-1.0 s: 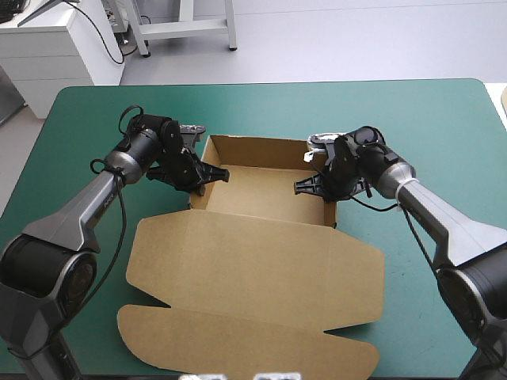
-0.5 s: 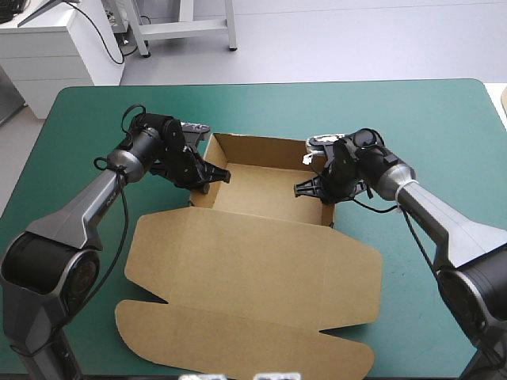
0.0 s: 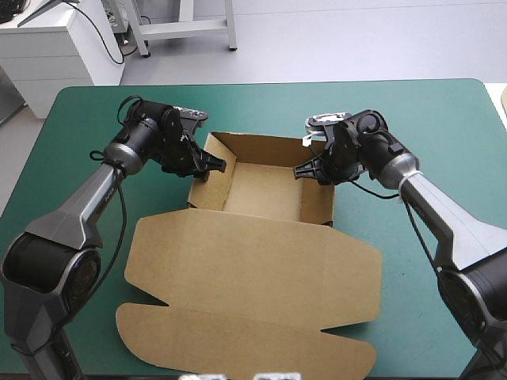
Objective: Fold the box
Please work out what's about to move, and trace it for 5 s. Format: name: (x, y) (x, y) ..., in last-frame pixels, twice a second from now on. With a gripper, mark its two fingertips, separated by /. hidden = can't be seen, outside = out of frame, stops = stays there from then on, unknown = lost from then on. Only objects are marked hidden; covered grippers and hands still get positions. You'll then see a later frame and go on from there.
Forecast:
brown cardboard box: (253, 260) (251, 258) (249, 256) (249, 256) (249, 256) (249, 256) (249, 256) (264, 251) (334, 230) (432, 231) (438, 235)
left gripper: (196, 179)/(205, 180) (169, 153)/(177, 155) (141, 128)/(149, 129) (96, 148)/(104, 150) (87, 244)/(98, 246) (103, 301)/(113, 302) (105, 306)/(116, 309) (105, 308)/(116, 311) (106, 317)/(116, 319) stops
right gripper: (320, 185)/(327, 185) (322, 188)/(329, 188) (323, 191)/(330, 191) (322, 161)/(329, 161) (324, 168)/(331, 168) (325, 182)/(334, 182) (328, 187)/(348, 189) (331, 198)/(349, 198) (407, 177)/(414, 178) (505, 182)/(505, 184) (505, 189)/(505, 191)

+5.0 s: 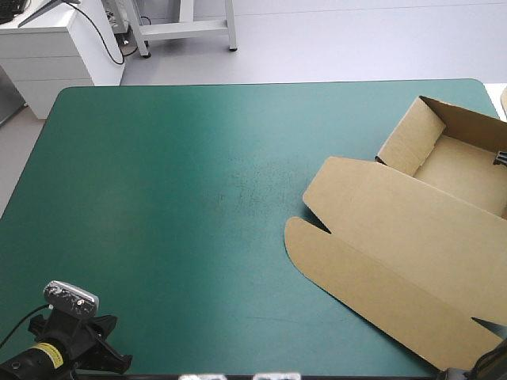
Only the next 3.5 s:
right gripper: (505, 189)/(505, 191) outside outside outside (473, 238)/(482, 238) (461, 267)/(470, 268) (449, 297)/(459, 298) (437, 325)/(448, 326)

